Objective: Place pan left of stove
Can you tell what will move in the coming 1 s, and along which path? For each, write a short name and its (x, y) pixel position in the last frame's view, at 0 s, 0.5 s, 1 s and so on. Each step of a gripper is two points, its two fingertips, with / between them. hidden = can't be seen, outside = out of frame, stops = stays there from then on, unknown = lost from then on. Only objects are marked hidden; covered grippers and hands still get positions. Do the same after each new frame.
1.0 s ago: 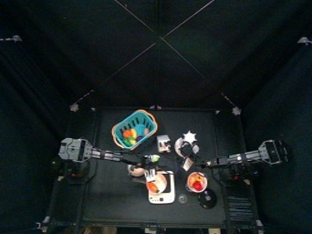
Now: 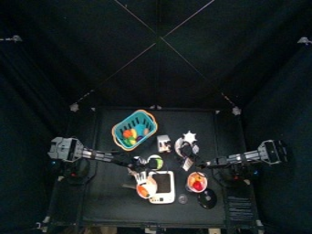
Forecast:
small pan with carrot: (145, 187) (134, 188) (134, 188)
left gripper: (141, 185)/(143, 183) (130, 185)/(132, 184) (129, 185)/(132, 184)

